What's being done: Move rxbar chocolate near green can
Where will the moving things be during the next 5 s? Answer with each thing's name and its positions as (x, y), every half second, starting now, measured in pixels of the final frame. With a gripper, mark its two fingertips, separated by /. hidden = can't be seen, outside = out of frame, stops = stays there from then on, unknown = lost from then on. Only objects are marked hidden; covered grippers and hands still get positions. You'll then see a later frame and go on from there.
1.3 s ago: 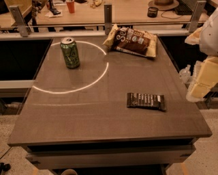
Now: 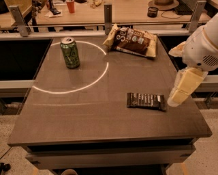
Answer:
black rxbar chocolate bar: (146, 102) (146, 102) (146, 102) (146, 102) (146, 102) (146, 102) (147, 104) (147, 101) (145, 91) (138, 73) (126, 60)
robot gripper with cream fingers: (171, 104)/(170, 53) (162, 107)/(162, 60) (155, 112)/(154, 66) (151, 114)/(150, 72) (147, 114)/(147, 79) (144, 113)/(144, 86) (142, 112)/(141, 94) (142, 106)/(141, 92) (140, 95)/(140, 82) (133, 76)/(134, 64) (120, 61)/(123, 51)

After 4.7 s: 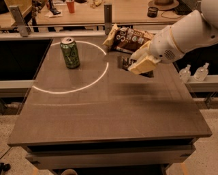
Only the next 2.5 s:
black rxbar chocolate bar: (136, 67) (121, 56) (104, 50) (90, 51) (85, 54) (84, 55)
robot gripper with cream fingers: (130, 69)/(131, 57) (115, 57)/(118, 47) (98, 50)/(102, 42) (85, 52)/(88, 44) (80, 55)/(83, 47) (79, 56)/(81, 48)

